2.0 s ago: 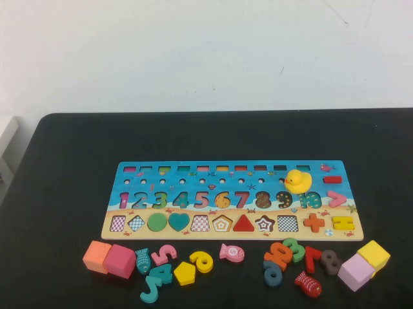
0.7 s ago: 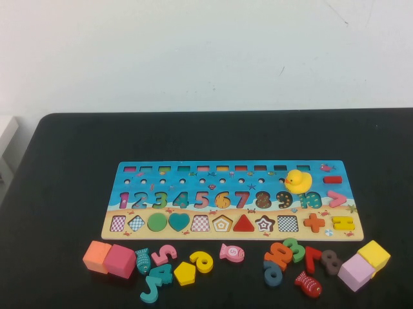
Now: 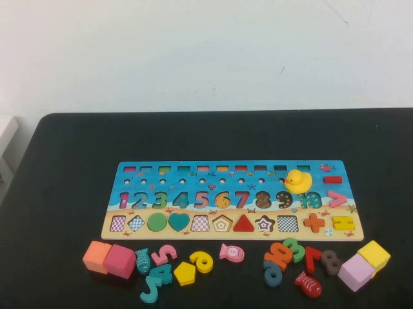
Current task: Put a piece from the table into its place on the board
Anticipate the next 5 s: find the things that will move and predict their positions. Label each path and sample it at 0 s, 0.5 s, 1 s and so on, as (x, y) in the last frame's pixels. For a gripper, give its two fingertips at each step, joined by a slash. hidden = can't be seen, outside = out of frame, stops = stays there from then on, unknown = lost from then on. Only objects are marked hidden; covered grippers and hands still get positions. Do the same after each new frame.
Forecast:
robot's left gripper: (14, 300)/(14, 300) outside (61, 298)/(61, 298) (98, 265)/(98, 265) (171, 247)/(175, 255) (180, 256)/(193, 282) (192, 255)/(203, 279) (191, 261)/(200, 285) (192, 261)/(201, 286) (190, 266)/(199, 289) (190, 274)/(196, 290)

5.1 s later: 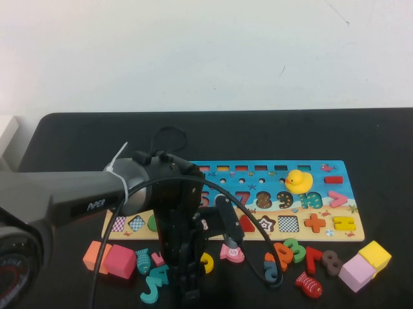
robot's left gripper: (190, 273)/(196, 289) (208, 218)/(215, 234) (224, 210)/(228, 226) (229, 213)/(233, 230) (234, 218)/(238, 234) (232, 217)/(235, 234) (227, 215)/(230, 233) (228, 211)/(233, 236) (227, 210)/(230, 227) (220, 172)/(220, 172) (170, 212)/(170, 212)

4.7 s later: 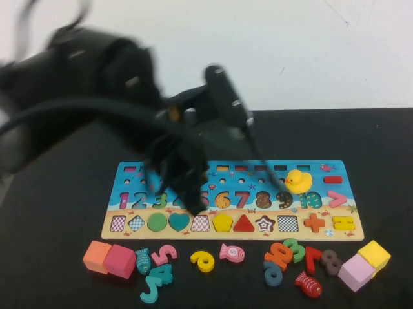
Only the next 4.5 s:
robot's left gripper: (207, 180)/(207, 180) (140, 240)/(140, 240) (48, 277)/(48, 277) outside outside outside stops

